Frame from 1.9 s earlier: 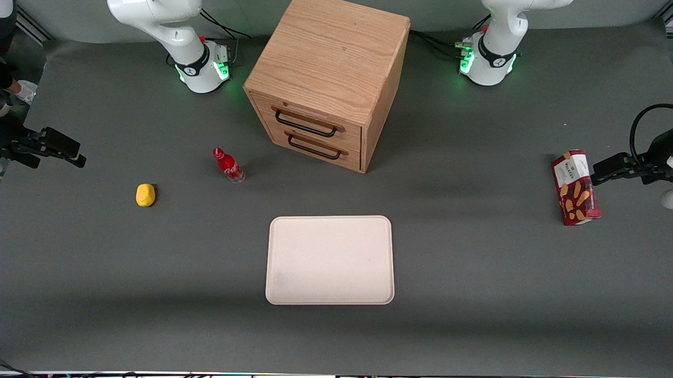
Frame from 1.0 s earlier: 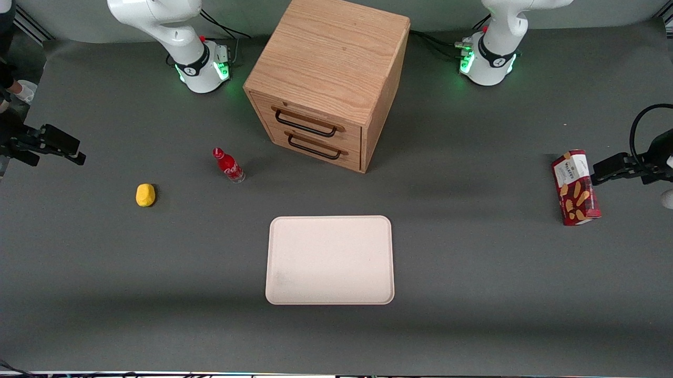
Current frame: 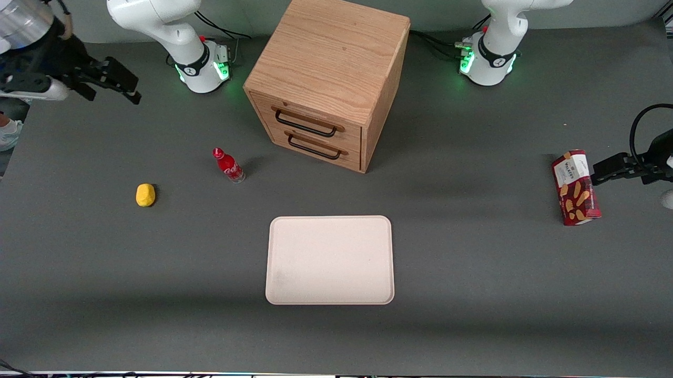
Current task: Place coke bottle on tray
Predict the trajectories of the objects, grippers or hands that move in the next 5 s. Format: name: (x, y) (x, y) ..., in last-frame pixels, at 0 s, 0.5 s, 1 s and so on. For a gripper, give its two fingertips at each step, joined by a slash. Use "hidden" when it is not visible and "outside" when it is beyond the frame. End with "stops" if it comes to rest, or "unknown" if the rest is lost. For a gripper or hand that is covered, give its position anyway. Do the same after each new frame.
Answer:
gripper: (96, 97)/(138, 100) (132, 80)/(173, 80) (149, 84)/(189, 81) (169, 118)/(205, 115) (187, 138)/(219, 134) (195, 147)/(225, 145) (198, 155)/(226, 154) (199, 157)/(227, 157) (200, 157)/(228, 157) (212, 158)/(223, 158) (212, 158)/(222, 158)

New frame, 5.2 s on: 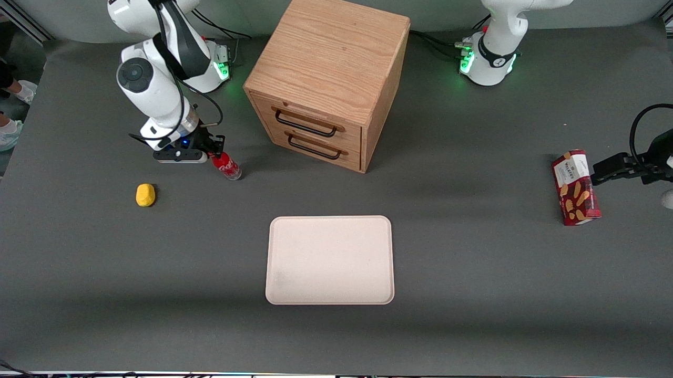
red coke bottle: (225, 164) (198, 148) (185, 139) (204, 159) (250, 201) (275, 225) (276, 248) (280, 258) stops
gripper: (210, 156)/(219, 156) (177, 137)/(188, 137) (147, 114)/(161, 114) (162, 146)/(175, 146) (227, 194)/(240, 196) (254, 217)/(266, 220) (257, 242)/(269, 245) (265, 255)/(276, 258) (267, 256)/(278, 259) (251, 251)/(283, 260) (205, 187)/(244, 196)

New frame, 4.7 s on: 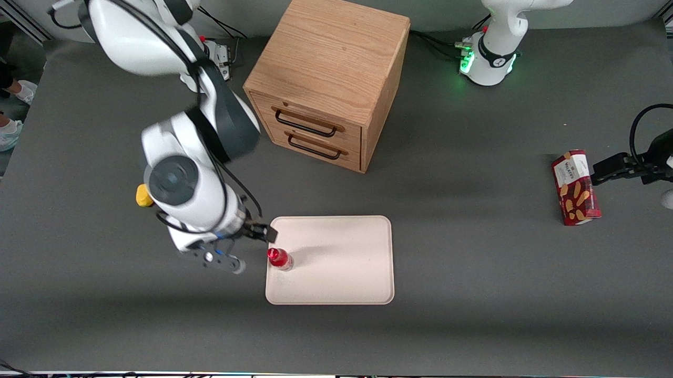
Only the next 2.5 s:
gripper: (234, 230)/(269, 239) (180, 154)/(221, 164) (78, 142)/(122, 145) (44, 157)/(85, 156) (46, 167)/(87, 165) (47, 170)/(89, 168)

